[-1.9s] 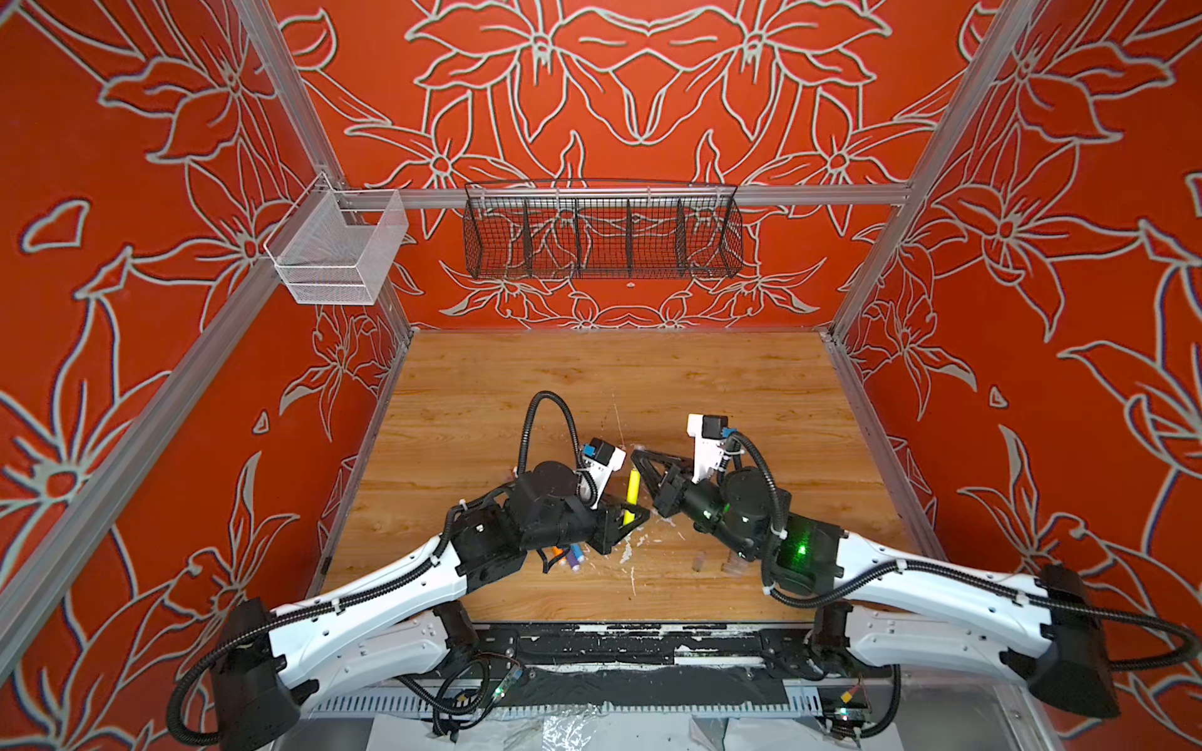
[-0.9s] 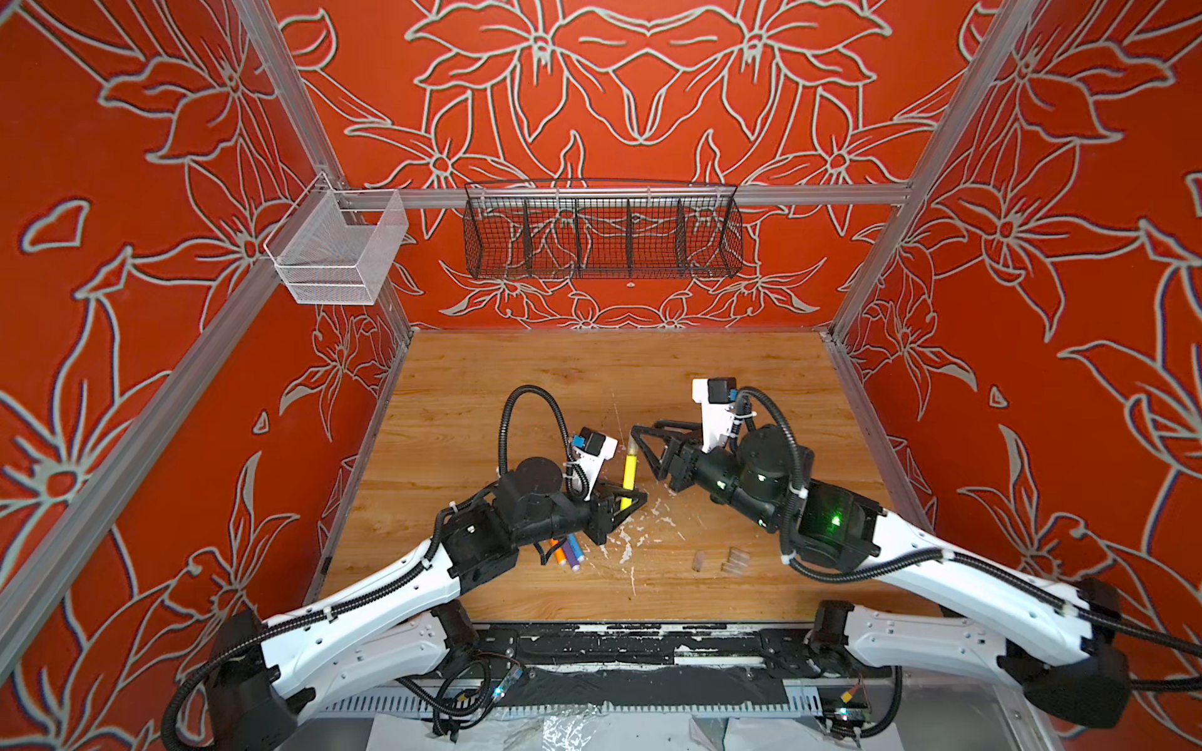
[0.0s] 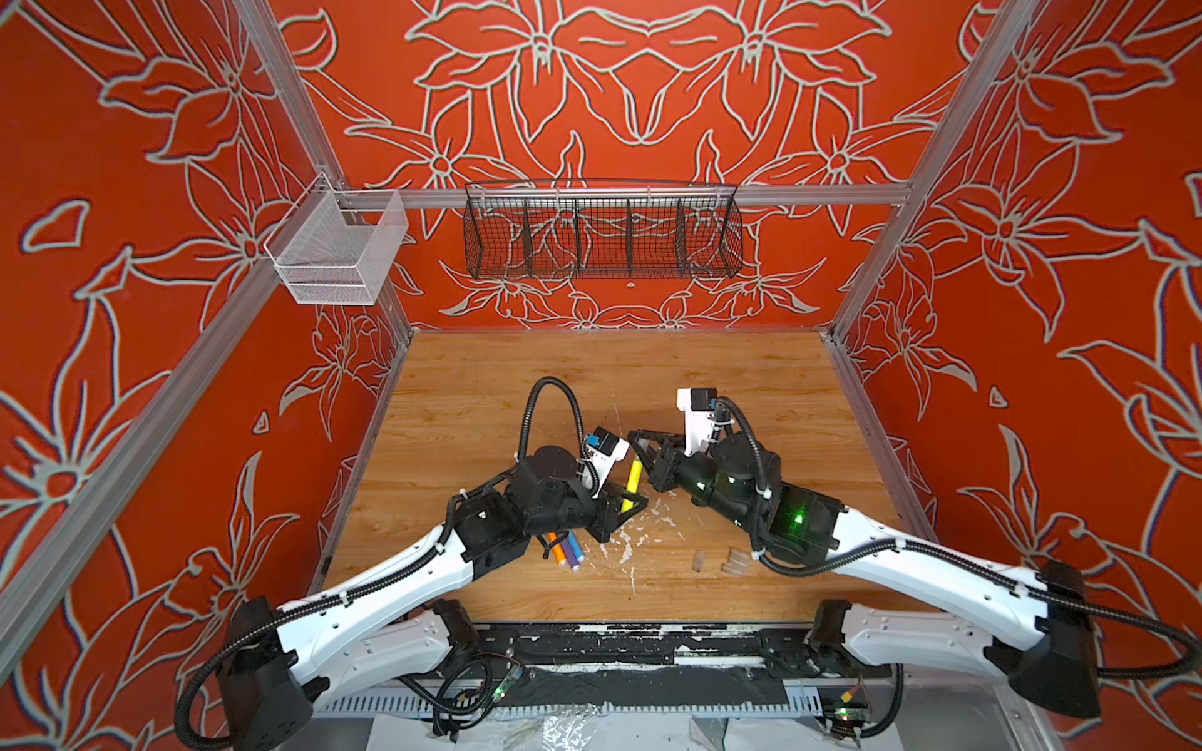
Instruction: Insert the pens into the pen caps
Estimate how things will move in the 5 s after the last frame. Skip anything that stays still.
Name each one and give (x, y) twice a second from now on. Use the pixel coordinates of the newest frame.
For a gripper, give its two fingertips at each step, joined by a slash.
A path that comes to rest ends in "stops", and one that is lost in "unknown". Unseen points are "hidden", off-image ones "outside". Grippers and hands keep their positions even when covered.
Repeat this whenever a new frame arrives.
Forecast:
yellow highlighter pen: (633, 483) (635, 469) hidden hidden hidden hidden hidden hidden (622, 520) stops
pink highlighter pen: hidden (599, 518) hidden hidden hidden hidden hidden hidden (607, 475) stops
clear pen cap: (639, 452) (642, 439) hidden hidden hidden hidden hidden hidden (625, 490) hidden hidden
left gripper: (627, 498)/(648, 501) (631, 483)/(650, 490) (626, 501)/(644, 507) (622, 520)/(637, 524) (619, 526)/(637, 531) (614, 522)/(638, 528) (602, 525)/(625, 530) (597, 525)/(619, 529) (597, 505)/(615, 507) stops
right gripper: (637, 432)/(629, 439) (644, 421)/(637, 428) (677, 441)/(674, 459) (710, 461)/(712, 491) (723, 470)/(727, 504) (721, 474)/(726, 506) (718, 476)/(724, 508) (714, 479)/(721, 511) (678, 476)/(673, 495) (622, 469)/(610, 477) (612, 463)/(601, 471)

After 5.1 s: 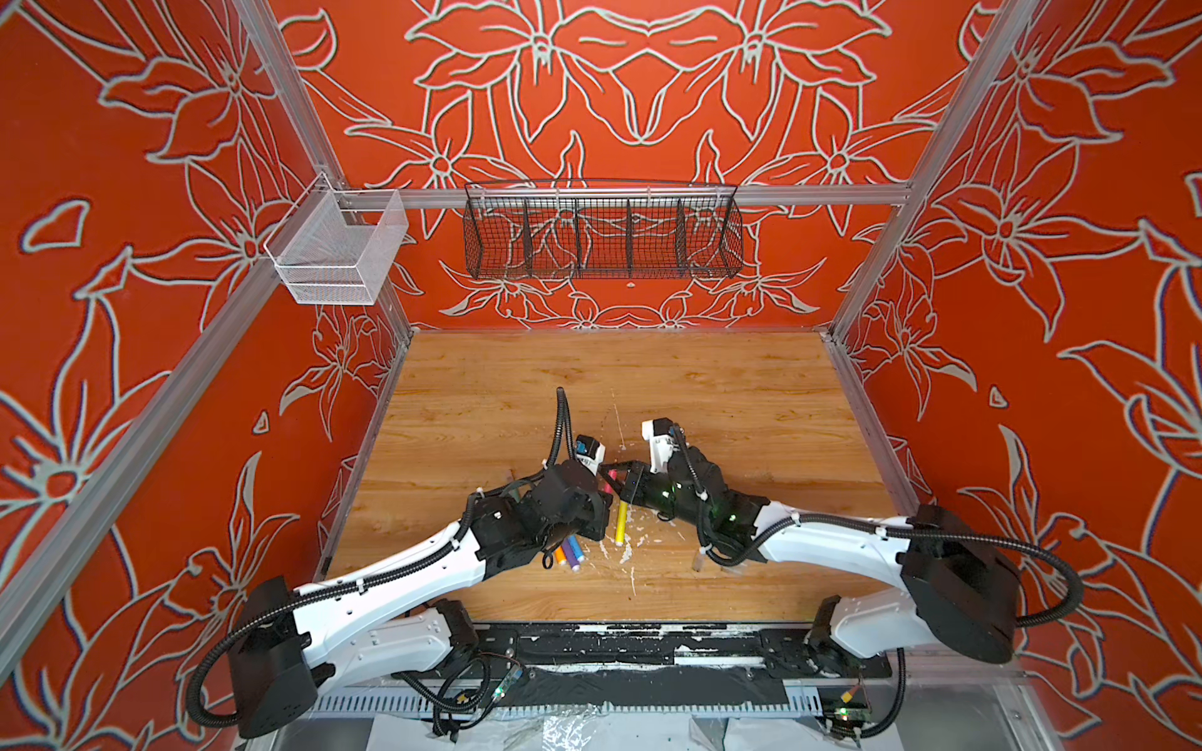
pink highlighter pen: (607, 484) (612, 483) (612, 484) (614, 487) (614, 488) (614, 488) (613, 488) (612, 491) (626, 505) stops
clear pen cap: (697, 561) (697, 561) (697, 561) (697, 561) hidden hidden hidden hidden (670, 477) (652, 471) (639, 467)
left gripper: (595, 499)/(610, 501) (603, 498)/(618, 499) (604, 498)/(619, 500) (605, 500)/(620, 502) (605, 501)/(620, 503) (605, 501)/(620, 503) (603, 501)/(618, 503) (606, 504)/(621, 506) (620, 520)/(638, 525) stops
right gripper: (612, 462)/(601, 469) (618, 464)/(607, 471) (666, 492)/(659, 504) (686, 531)/(690, 551) (684, 547)/(692, 567) (685, 552)/(694, 564) (686, 554)/(694, 560) (686, 542)/(690, 549) (675, 480)/(673, 488) (654, 459)/(650, 466) (640, 456)/(637, 462)

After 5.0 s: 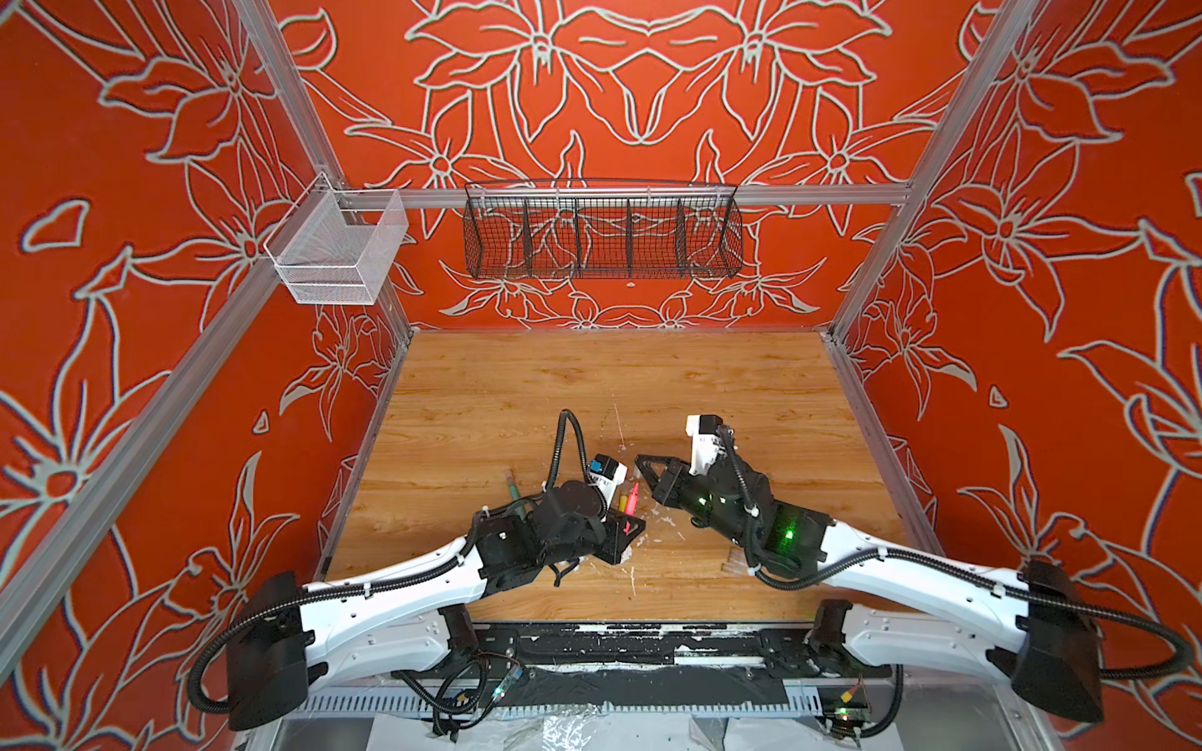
pink highlighter pen: (631, 507) (627, 505) (631, 507) (631, 507) (627, 505) (624, 499) (620, 490) (619, 496) (617, 490) (616, 484) (614, 479)
left gripper: (625, 520)/(644, 526) (624, 518)/(642, 524) (625, 522)/(644, 528) (625, 520)/(644, 526) (624, 518)/(642, 524) (620, 511)/(640, 514) (616, 501)/(636, 505) (616, 507)/(635, 511) (614, 501)/(633, 505) (612, 494)/(632, 499) (610, 488)/(630, 494)
right gripper: (640, 456)/(637, 462) (637, 458)/(633, 466) (640, 452)/(637, 460) (639, 456)/(633, 464) (639, 458)/(633, 466) (633, 460)/(627, 467) (651, 465)/(638, 473) (645, 448)/(634, 455) (639, 442)/(629, 449) (632, 436)/(624, 444) (627, 433)/(619, 440)

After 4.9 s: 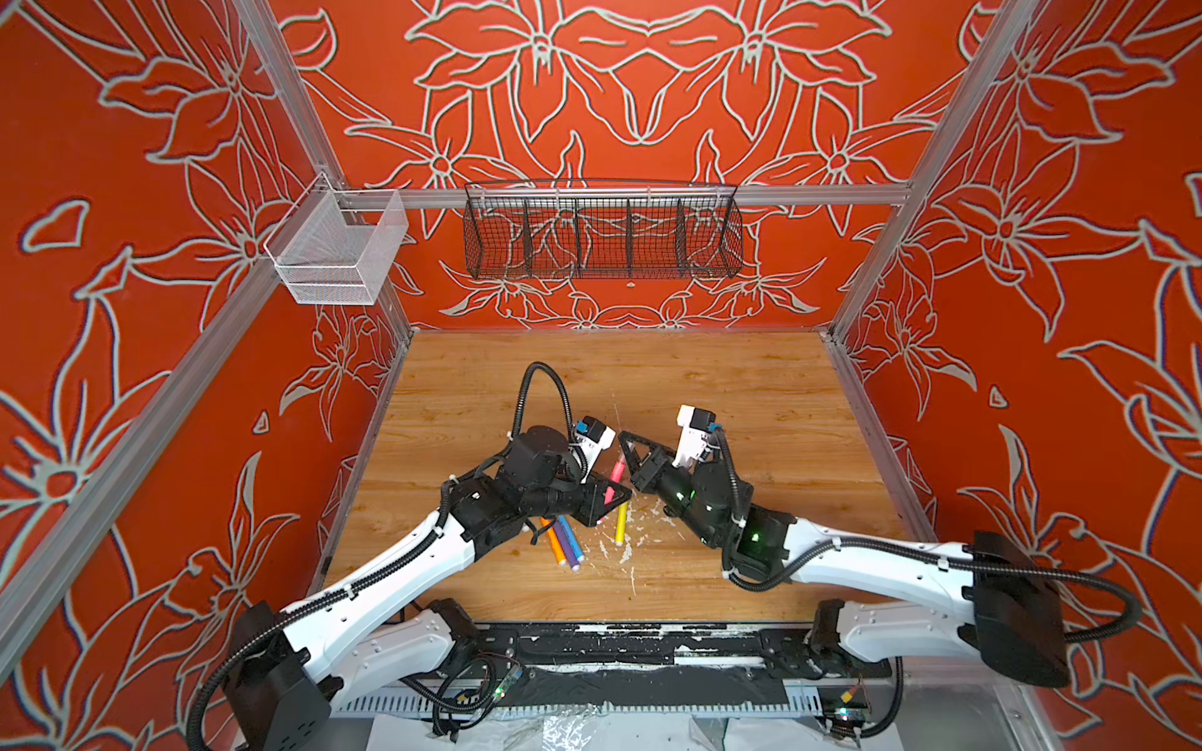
pink highlighter pen: (614, 479) (614, 479) (578, 472) (597, 502) (610, 519) stops
clear pen cap: (622, 452) (622, 452) (575, 443) hidden hidden hidden (616, 490) stops
left gripper: (610, 488)/(631, 494) (609, 488)/(628, 494) (573, 481)/(591, 485) (590, 502)/(607, 506) (600, 514)/(618, 517) (583, 526)/(604, 529) (563, 541)/(583, 545) stops
right gripper: (627, 432)/(620, 439) (624, 436)/(617, 444) (665, 453)/(653, 460) (682, 473)/(671, 480) (694, 484)/(683, 492) stops

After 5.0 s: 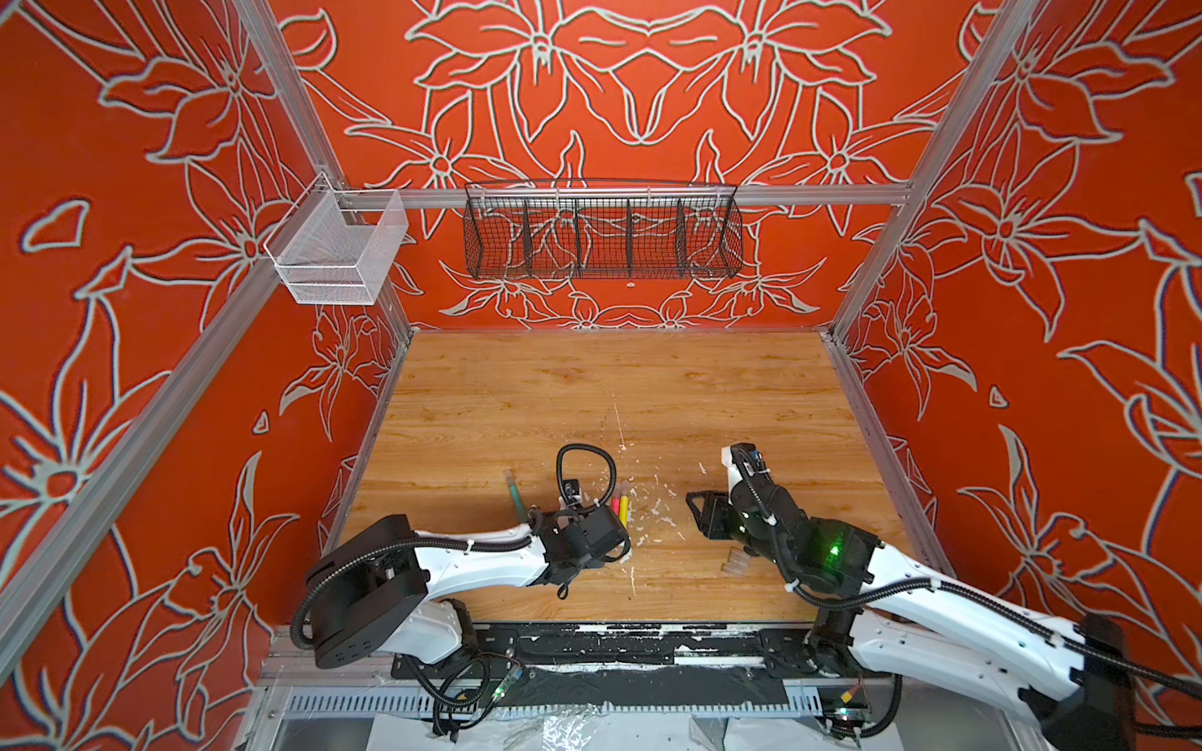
left gripper: (569, 539)/(580, 543) (586, 526)/(599, 529) (603, 513)/(618, 516) (601, 511)/(616, 514) (607, 512)/(623, 516) (611, 511)/(628, 515) (616, 520)/(635, 525) (622, 528)/(641, 534) (624, 529)/(642, 535) (623, 529)/(642, 535) (612, 523)/(630, 529)
right gripper: (697, 492)/(686, 498) (675, 488)/(663, 495) (654, 484)/(640, 492) (618, 477)/(605, 484) (622, 475)/(610, 483) (638, 480)/(627, 488) (692, 518)/(691, 534) (713, 548)/(719, 567) (716, 559)/(725, 576) (713, 566)/(723, 581) (679, 553)/(688, 568)

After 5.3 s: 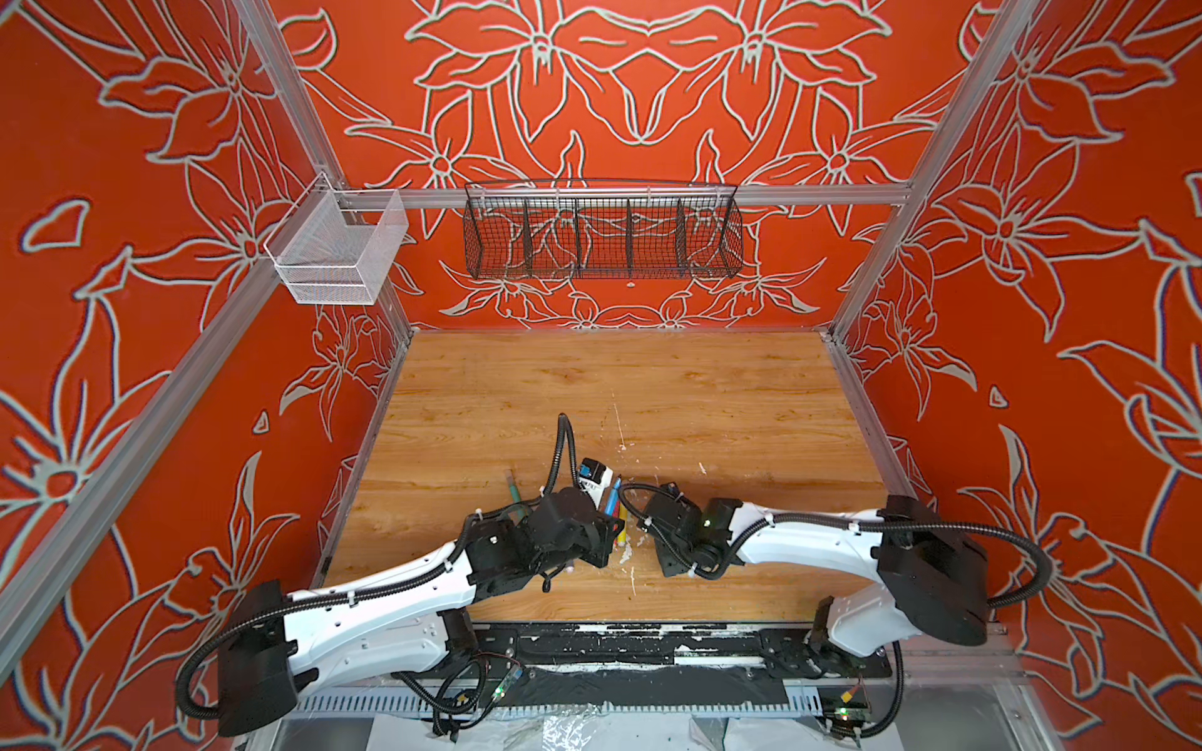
clear pen cap: hidden hidden hidden hidden (658, 479) (646, 464) (635, 467) (633, 466) (631, 466) (629, 464) (629, 454)
left gripper: (605, 520)/(624, 526) (601, 518)/(619, 524) (600, 519)/(619, 524) (606, 521)/(625, 526) (616, 524)/(637, 530) (618, 526)/(639, 531) (620, 526)/(640, 531) (619, 525)/(639, 530) (618, 522)/(639, 527) (618, 514)/(641, 519) (618, 502)/(642, 506)
right gripper: (659, 544)/(667, 559) (667, 550)/(675, 561) (672, 551)/(678, 560) (677, 531)/(680, 540) (662, 467)/(656, 473) (648, 452)/(642, 459) (639, 456)/(633, 462) (637, 455)/(631, 461) (635, 454)/(630, 460) (636, 457)/(629, 463) (643, 465)/(633, 470)

